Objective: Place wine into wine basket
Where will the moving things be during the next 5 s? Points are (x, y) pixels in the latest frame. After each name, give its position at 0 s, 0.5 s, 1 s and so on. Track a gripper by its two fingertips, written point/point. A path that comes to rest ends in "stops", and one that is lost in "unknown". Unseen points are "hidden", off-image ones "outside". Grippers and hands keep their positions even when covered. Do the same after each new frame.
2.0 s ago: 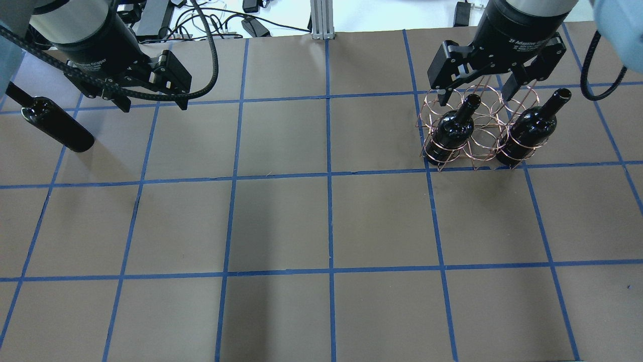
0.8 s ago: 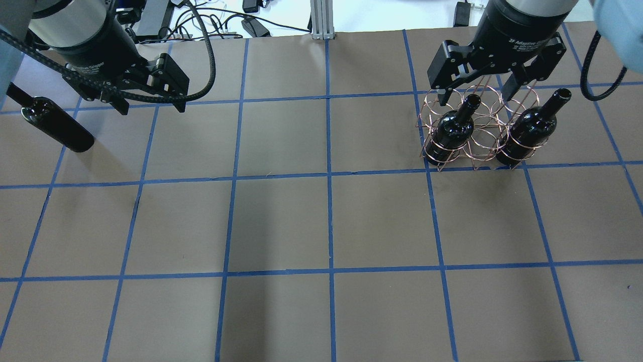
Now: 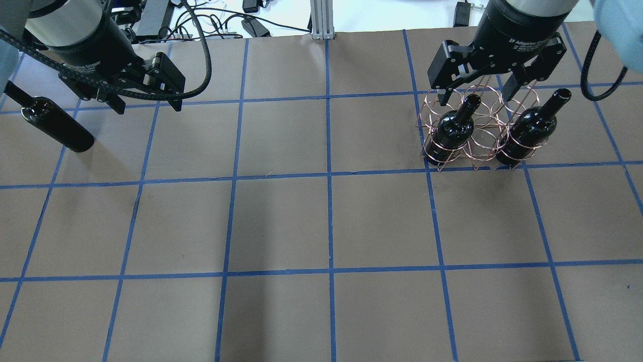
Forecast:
robot's left gripper: (125, 109)/(177, 106) (68, 103)/(120, 97) outside/(31, 90) outside/(3, 77) outside/(9, 76) outside/(24, 82) outside/(33, 84) (6, 93)/(33, 88) (12, 93)/(32, 90) (17, 95)/(30, 93) (18, 89)/(31, 87)

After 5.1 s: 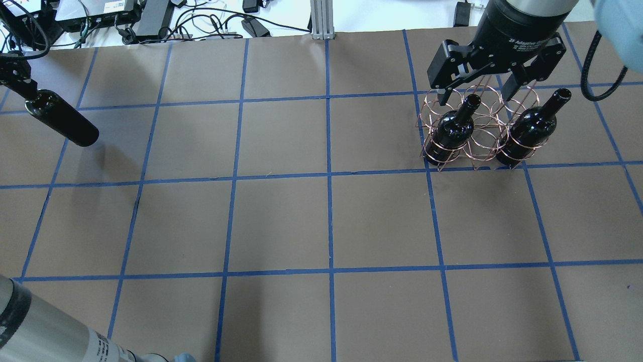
dark wine bottle: (57, 114) (98, 107) (141, 126) (184, 147) (225, 169) (225, 181) (235, 185) (234, 191) stops
robot's left gripper: (21, 86)/(34, 84) (70, 77)/(84, 75) (129, 80)/(143, 78) (179, 108)/(193, 105) (202, 142)/(216, 139) (202, 153)/(217, 150) (217, 160)/(232, 156) (214, 163)/(229, 160) stops

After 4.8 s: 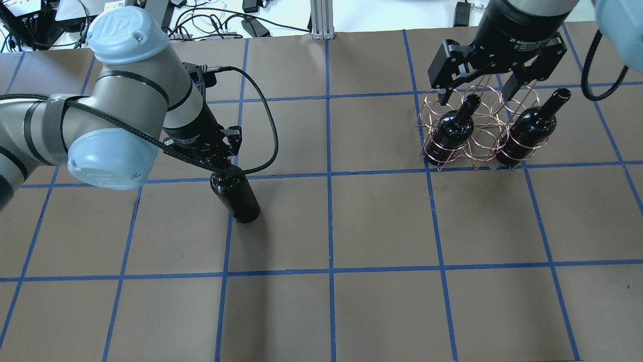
robot's left gripper: (213, 163)/(228, 161) (215, 164)/(229, 162) (206, 167)/(236, 162) (188, 148)/(232, 140) (109, 97)/(161, 88) (41, 91)/(94, 82) outside/(43, 92) outside/(24, 103) outside/(28, 107) stops
robot's right gripper: (443, 100)/(503, 96) (443, 100)/(502, 96) (443, 100)/(502, 96) (443, 100)/(503, 97) (444, 101)/(503, 96) (440, 99)/(499, 95) (400, 91)/(458, 92) (315, 92)/(368, 98) (250, 98)/(298, 106) (211, 124)/(256, 130) (204, 154)/(248, 152)

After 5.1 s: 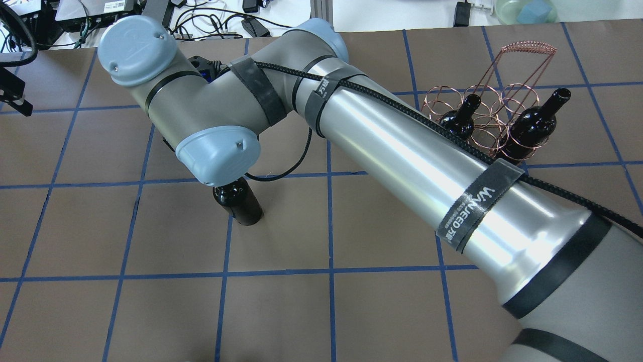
dark wine bottle: (236, 196) (236, 196) (236, 196) (236, 196) (236, 196) (235, 196) (244, 191) (303, 183) (409, 176) (471, 157) (492, 129)
robot's left gripper: outside/(29, 111) outside/(31, 111) outside/(34, 112) outside/(34, 112) outside/(35, 113) outside/(36, 113) outside/(38, 113) (2, 116)/(52, 109) (31, 108)/(83, 100) (81, 106)/(134, 97) (113, 107)/(166, 100)
robot's right gripper: (204, 156)/(248, 154) (201, 172)/(245, 168) (206, 188)/(242, 184) (216, 188)/(233, 186) (211, 184)/(234, 182) (215, 182)/(231, 181) (220, 176)/(237, 175) (283, 161)/(300, 160) (395, 156)/(415, 153) (521, 126)/(541, 122) (543, 89)/(562, 86)

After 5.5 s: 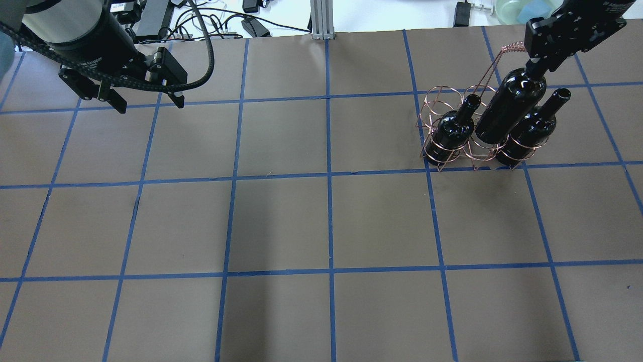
dark wine bottle: (511, 103) (508, 105) (504, 108) (499, 115) (492, 126) (491, 128) stops
robot's right gripper: (532, 67)/(550, 65) (528, 68)/(545, 66) (524, 70)/(541, 68) (515, 82)/(531, 80) (507, 95)/(522, 93) (505, 95)/(520, 93) (502, 85)/(542, 78) (514, 76)/(569, 67) (529, 82)/(590, 72) (485, 83)/(548, 78) (435, 75)/(495, 74)

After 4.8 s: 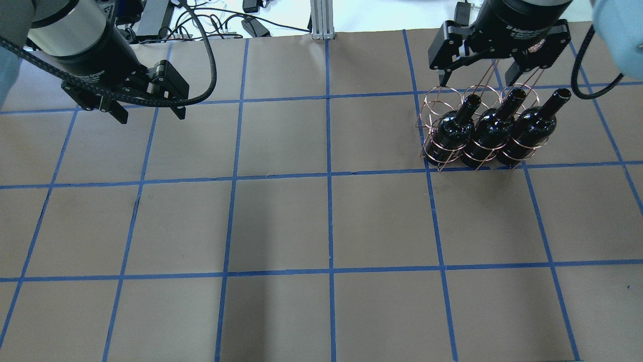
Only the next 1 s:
robot's right gripper: (446, 81)/(508, 81) (429, 70)/(486, 67) (430, 82)/(488, 80)

